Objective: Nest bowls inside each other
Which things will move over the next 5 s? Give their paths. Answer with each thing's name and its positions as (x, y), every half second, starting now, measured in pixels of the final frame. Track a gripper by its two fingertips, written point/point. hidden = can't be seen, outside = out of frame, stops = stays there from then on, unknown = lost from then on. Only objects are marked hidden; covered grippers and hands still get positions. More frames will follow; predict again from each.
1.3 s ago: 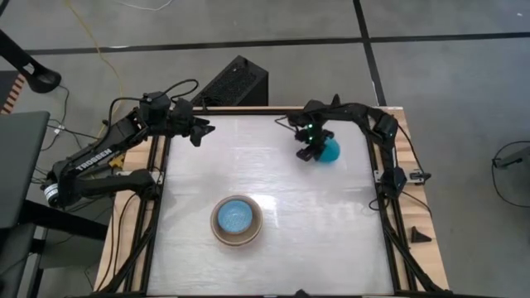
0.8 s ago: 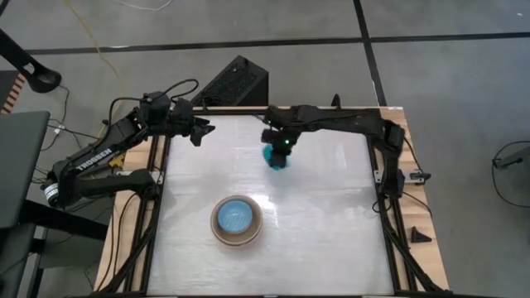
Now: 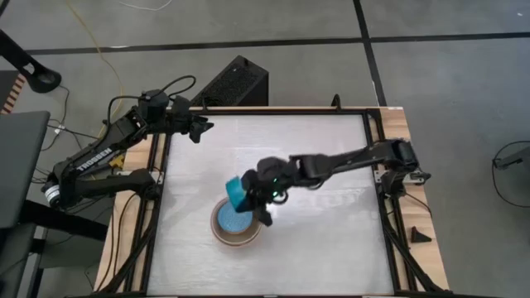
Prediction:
teal bowl: (238, 193) (231, 213) (238, 212) (241, 212) (243, 210) stops
light blue bowl: (234, 216) (234, 216) hidden hidden (243, 211) stops
robot's left gripper: (208, 119)/(213, 124) (208, 121)/(213, 124) (209, 121)/(213, 125) (209, 122)/(214, 126) (210, 124)/(214, 128) (214, 168)/(214, 176) (222, 188)/(220, 198) (227, 208)/(225, 218) (229, 230)/(229, 231) (231, 230)/(231, 230) (221, 183)/(221, 183)
robot's right gripper: (237, 210)/(237, 209) (230, 230)/(230, 229) (248, 223)/(248, 221) (249, 227)/(249, 216) (245, 227)/(246, 213) (235, 213)/(238, 200) (260, 179)/(267, 165) (298, 161)/(308, 148) (314, 160)/(325, 151) (310, 170)/(321, 161) (313, 183)/(323, 175)

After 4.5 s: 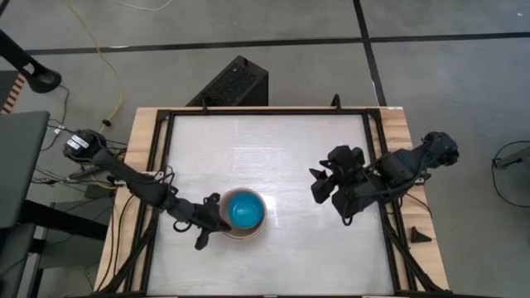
robot's left gripper: (231, 230)/(231, 230) (221, 183)/(221, 183) (201, 168)/(201, 168) (199, 159)/(199, 160) (203, 164)/(204, 165) (207, 172)/(208, 173) (209, 179)/(210, 180) stops
robot's right gripper: (310, 170)/(321, 161) (313, 183)/(323, 175) (331, 179)/(336, 173) (337, 172)/(338, 167) (335, 171)/(336, 167) (331, 175)/(333, 170) (328, 180)/(331, 174) stops

